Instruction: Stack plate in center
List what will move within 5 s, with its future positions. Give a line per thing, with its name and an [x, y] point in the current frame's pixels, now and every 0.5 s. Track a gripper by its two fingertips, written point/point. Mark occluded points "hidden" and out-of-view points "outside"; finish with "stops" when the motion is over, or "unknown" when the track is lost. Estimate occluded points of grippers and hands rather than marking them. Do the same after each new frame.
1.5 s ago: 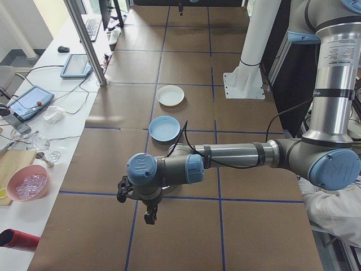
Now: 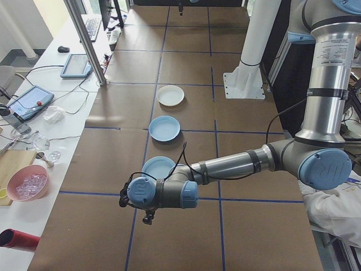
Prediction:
light blue plate: [159, 171] [159, 171] [159, 171] [159, 171] [159, 171] [159, 171] [159, 171] [159, 170] [159, 166] [156, 154] [154, 143]
robot gripper: [147, 224]/[149, 219] [147, 217]/[149, 213] [147, 210]/[149, 206] [146, 206]/[148, 202] [146, 203]/[148, 199] [148, 201]/[150, 197] [149, 199]/[151, 195] [149, 198]/[151, 194] [149, 193]/[150, 190] [148, 178]/[150, 175] [148, 163]/[149, 160]

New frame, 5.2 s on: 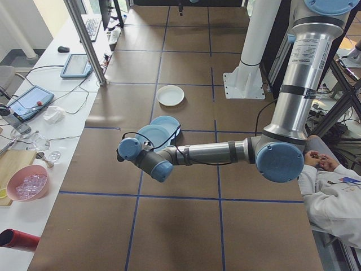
light blue plate: [153, 138] [157, 130] [161, 125] [162, 125] [163, 124] [164, 125] [164, 125] stops
robot gripper: [148, 157]/[149, 154] [151, 147]/[152, 144] [153, 141]/[154, 138] [154, 140]/[155, 137] [155, 138]/[157, 136] [156, 138]/[157, 135] [156, 138]/[157, 135] [155, 135]/[156, 132] [153, 129]/[154, 125] [151, 122]/[152, 118] [156, 112]/[157, 109]

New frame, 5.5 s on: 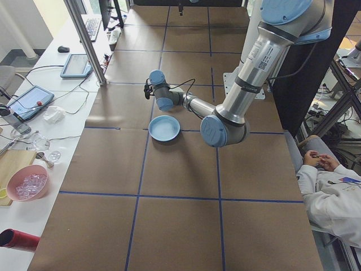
white plate: [170, 95] [170, 94] [170, 94] [169, 102] [168, 111] [167, 120] [163, 127] stops
robot gripper: [161, 103]/[162, 100] [163, 104]/[164, 102] [163, 104]/[164, 102] [163, 113]/[164, 111] [162, 125]/[163, 123] [162, 137]/[163, 134] [161, 144]/[162, 141] [160, 144]/[161, 141] [158, 142]/[159, 139] stops

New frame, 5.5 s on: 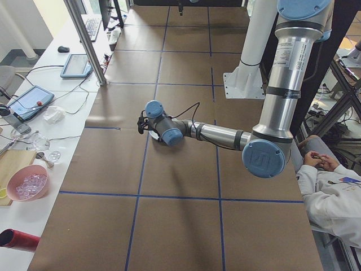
robot gripper: [159, 142]/[160, 138] [153, 151]/[155, 148] [148, 163]/[150, 159] [147, 188]/[149, 184] [148, 210]/[149, 205] [150, 209]/[152, 205] [153, 209]/[154, 204] [153, 209]/[154, 204] [150, 210]/[152, 205] stops

